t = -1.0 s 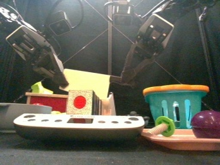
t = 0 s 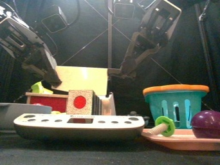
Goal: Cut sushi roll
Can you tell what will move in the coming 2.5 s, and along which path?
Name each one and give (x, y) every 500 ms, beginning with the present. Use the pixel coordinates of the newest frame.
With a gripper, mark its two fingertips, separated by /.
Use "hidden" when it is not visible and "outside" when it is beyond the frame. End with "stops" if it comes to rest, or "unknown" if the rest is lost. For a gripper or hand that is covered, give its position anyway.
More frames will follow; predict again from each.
yellow toy cleaver: (86, 80) (86, 81) (83, 94) (81, 99) (80, 98) (81, 94)
left gripper: (58, 85)/(56, 83) (58, 87)/(55, 85) (55, 100)/(53, 98) (52, 106)/(50, 103) (50, 105)/(48, 102) (51, 99)/(48, 97)
right gripper: (123, 75)/(120, 72) (123, 76)/(120, 73) (122, 88)/(119, 84) (121, 92)/(118, 89) (121, 92)/(118, 89) (122, 91)/(119, 87)

